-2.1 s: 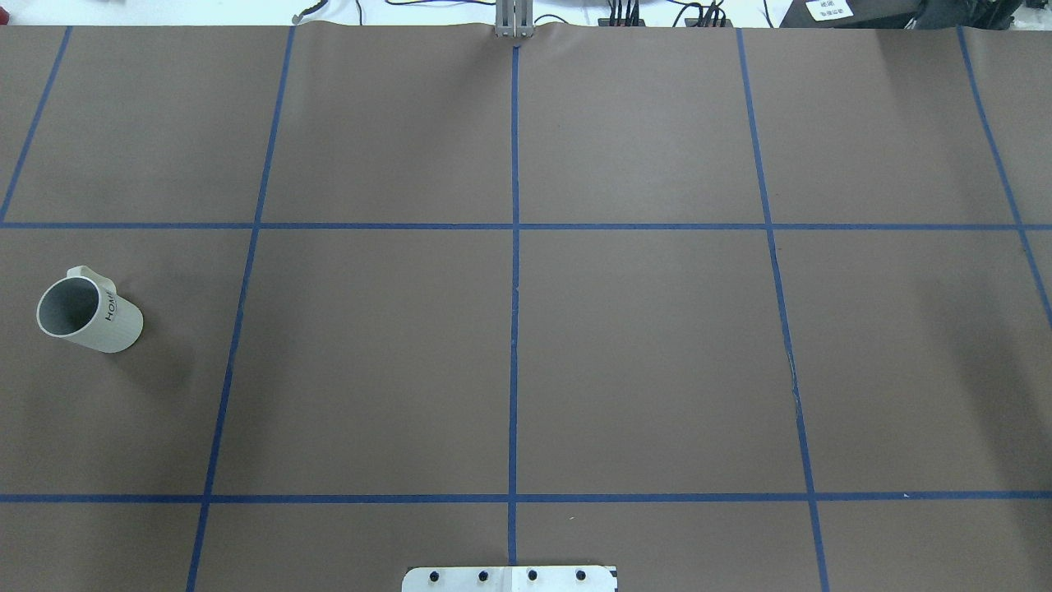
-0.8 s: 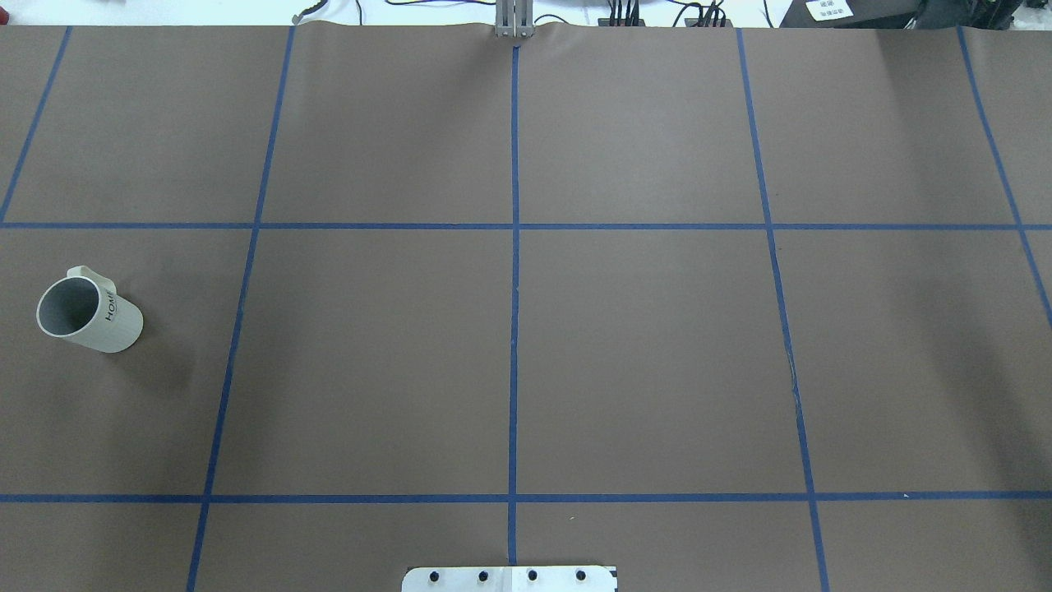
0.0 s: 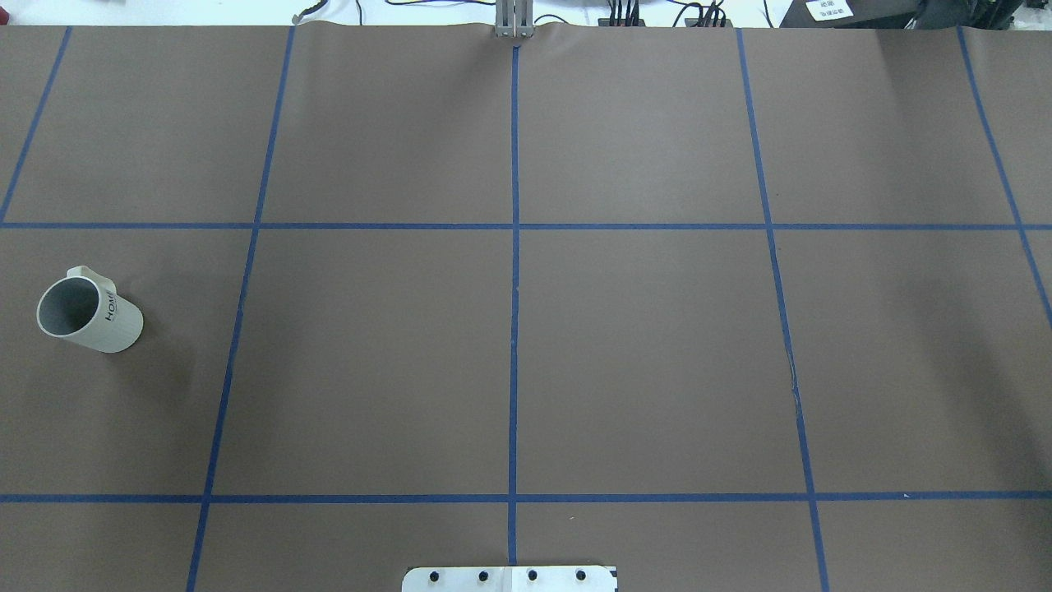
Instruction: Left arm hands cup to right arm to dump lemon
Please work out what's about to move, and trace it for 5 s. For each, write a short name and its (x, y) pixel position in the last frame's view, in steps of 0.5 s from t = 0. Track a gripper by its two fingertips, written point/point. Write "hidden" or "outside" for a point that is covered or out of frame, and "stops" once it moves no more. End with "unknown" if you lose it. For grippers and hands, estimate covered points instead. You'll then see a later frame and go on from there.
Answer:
white mug: (90, 312) (90, 312) (90, 312) (90, 312) (90, 312) (96, 301) (102, 286) (163, 211) (258, 120) (345, 55) (424, 69)
robot's left gripper: outside outside outside outside/(54, 285) (25, 297)/(73, 300) (55, 295)/(57, 295) (61, 278)/(63, 279) (122, 198)/(124, 198) (210, 108)/(213, 108) (303, 48)/(305, 47) (380, 65)/(383, 64)
robot's right gripper: outside (1013, 213)/outside (911, 225)/(967, 201) (897, 226)/(952, 202) (897, 226)/(952, 203) (896, 226)/(952, 203) (863, 198)/(912, 167) (774, 153)/(818, 114) (639, 147)/(690, 101) (518, 159)/(576, 114) (471, 184)/(528, 137)

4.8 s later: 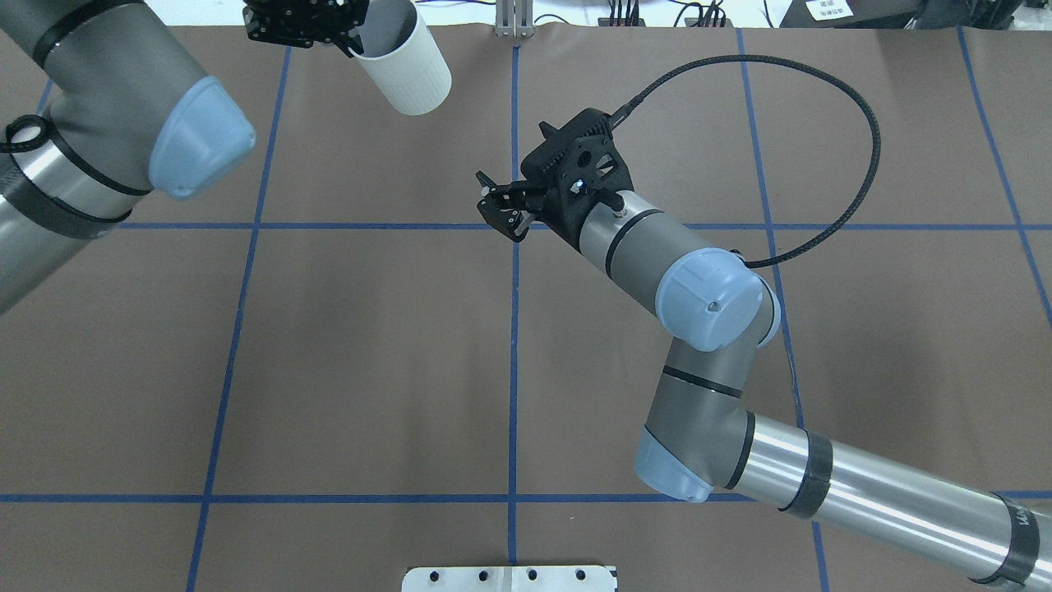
white mug: (401, 56) (451, 86) (474, 111) (483, 125) (491, 136) (494, 140) (499, 144) (503, 146) (507, 148) stops
robot's left gripper: (354, 50)/(356, 49) (406, 83)/(409, 82) (427, 105)/(429, 104) (436, 121)/(438, 120) (443, 130)/(446, 130) (446, 133)/(448, 132) (450, 137)/(452, 136) (457, 144)/(459, 143) (459, 146)/(462, 145) stops

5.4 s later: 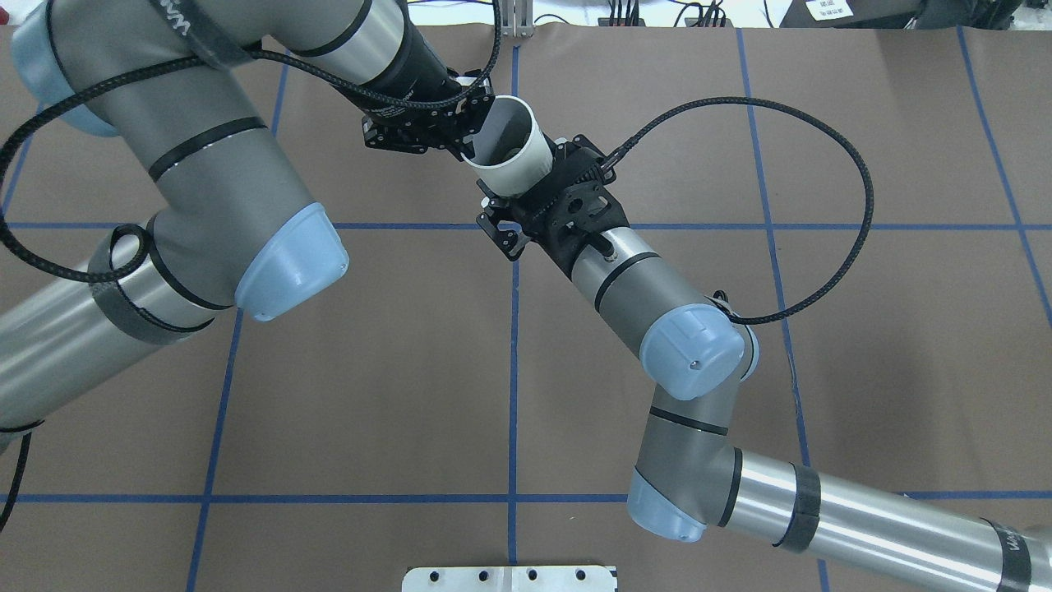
white mug: (511, 151) (506, 155) (508, 156) (568, 139) (646, 117) (769, 130) (909, 169) (1022, 220) hidden hidden hidden
lemon: hidden hidden (516, 166) (578, 148) (660, 124) hidden hidden hidden hidden hidden hidden
robot's left gripper: (464, 152)/(466, 151) (447, 156)/(472, 148) (355, 132)/(432, 118) (194, 107)/(276, 111) (32, 87)/(111, 113) outside/(18, 127) outside/(26, 127) outside/(31, 123) outside/(33, 122) outside/(35, 117) outside/(40, 112)
robot's right gripper: (482, 182)/(537, 138) (477, 188)/(529, 146) (485, 188)/(539, 146) (534, 161)/(592, 131) (636, 145)/(696, 117) (743, 163)/(806, 139) (883, 201)/(935, 189) (993, 241)/(1024, 239) outside outside outside

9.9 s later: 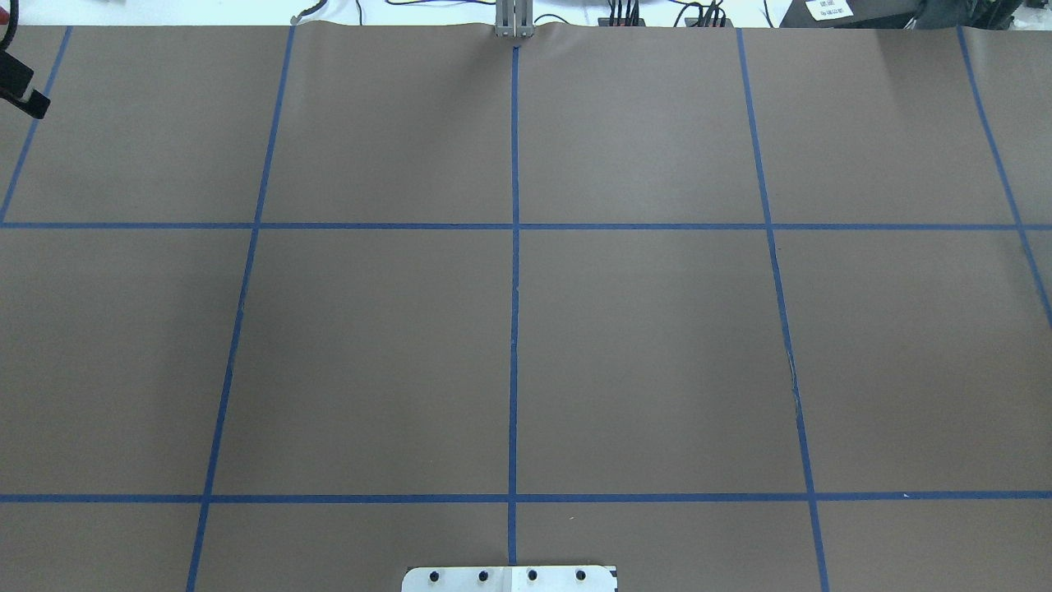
white mug: hidden hidden hidden hidden (976, 128) (771, 60) (683, 78) (674, 82) (672, 83) (640, 89) (589, 95)
robot's left gripper: outside/(43, 111) outside/(43, 113) outside/(44, 114) outside/(41, 118) outside/(42, 120) outside/(54, 117) (8, 107)/(83, 115) (11, 108)/(86, 115) (12, 107)/(87, 114) (23, 103)/(98, 107) (139, 109)/(209, 94)
robot's right gripper: outside outside outside outside (965, 157)/(1011, 126) (712, 96)/(759, 68) (644, 113)/(693, 85) (640, 115)/(689, 87) (639, 115)/(688, 87) (613, 121)/(663, 93) (560, 130)/(611, 99)

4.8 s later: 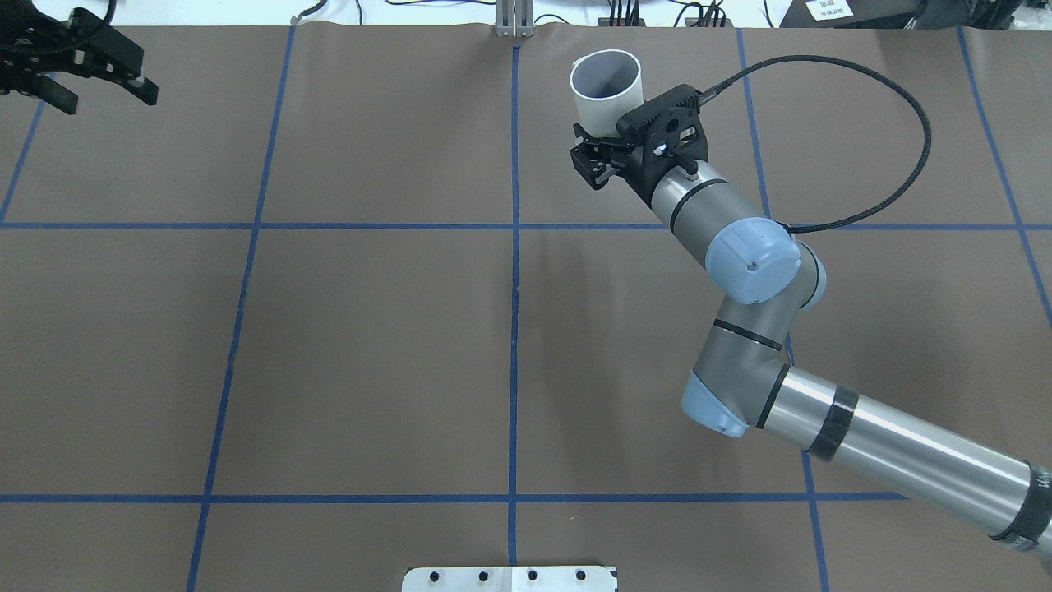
white mug: (608, 94) (564, 94) (521, 89) (511, 102) (505, 111) (502, 115) (501, 116) (501, 116) (501, 118) stops
robot's left gripper: (78, 104)/(152, 97) (217, 108)/(282, 80) (313, 113)/(377, 76) (372, 119)/(436, 78) (398, 122)/(460, 82) (434, 124)/(467, 104) (439, 125)/(463, 111) (449, 131)/(466, 121) (453, 134)/(468, 125) (460, 131)/(462, 130) (459, 132)/(461, 130)
robot's right gripper: (579, 126)/(631, 98) (539, 129)/(588, 91) (513, 128)/(558, 85) (500, 135)/(548, 94) (491, 143)/(542, 106) (487, 148)/(539, 111) (484, 147)/(537, 109) (484, 148)/(537, 110) (484, 148)/(537, 111) (484, 153)/(538, 114) (488, 165)/(546, 123)

